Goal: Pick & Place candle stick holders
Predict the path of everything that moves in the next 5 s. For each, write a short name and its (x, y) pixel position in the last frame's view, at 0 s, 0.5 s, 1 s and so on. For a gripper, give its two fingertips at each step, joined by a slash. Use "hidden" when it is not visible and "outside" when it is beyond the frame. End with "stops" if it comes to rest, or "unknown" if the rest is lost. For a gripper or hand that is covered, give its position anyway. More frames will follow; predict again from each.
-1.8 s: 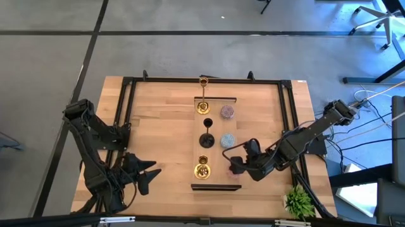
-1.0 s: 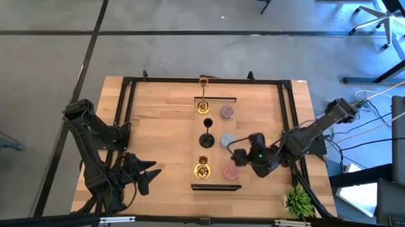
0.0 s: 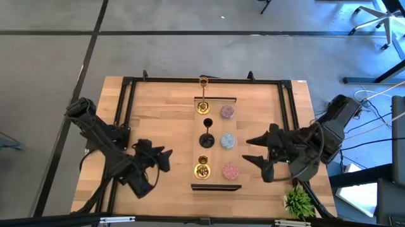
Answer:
robot's left gripper: (165, 148)/(173, 151) (168, 143)/(176, 144) (171, 152)/(180, 152) (175, 152)/(184, 152) (178, 148)/(186, 147) (179, 143)/(187, 142) (179, 140)/(187, 139) (179, 140)/(187, 139) (182, 141)/(189, 139) (183, 143)/(191, 142) (182, 146)/(190, 145)
robot's right gripper: (242, 155)/(246, 141) (249, 168)/(249, 155) (256, 164)/(256, 159) (262, 158)/(262, 158) (267, 150)/(267, 150) (277, 134)/(277, 134) (270, 129)/(270, 129) (264, 129)/(264, 128) (259, 130)/(259, 130) (252, 129)/(252, 129) (252, 126)/(252, 126)

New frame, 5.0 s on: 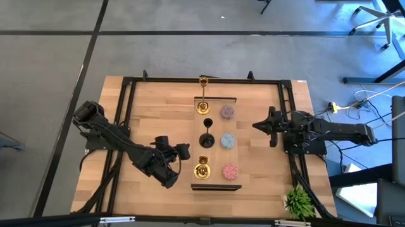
robot's left gripper: (182, 146)/(190, 145) (182, 145)/(189, 144) (182, 145)/(189, 144) (182, 144)/(189, 143) (183, 145)/(190, 144) (180, 135)/(187, 136) (154, 109)/(160, 114) (146, 103)/(152, 111) (147, 103)/(152, 111) (162, 115)/(162, 115) (173, 110)/(173, 110)

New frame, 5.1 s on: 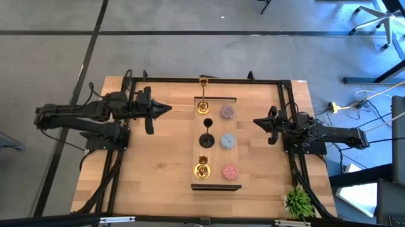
robot's left gripper: (172, 108)/(172, 108) (160, 114)/(160, 114) (157, 122)/(157, 122) (160, 127)/(160, 127) stops

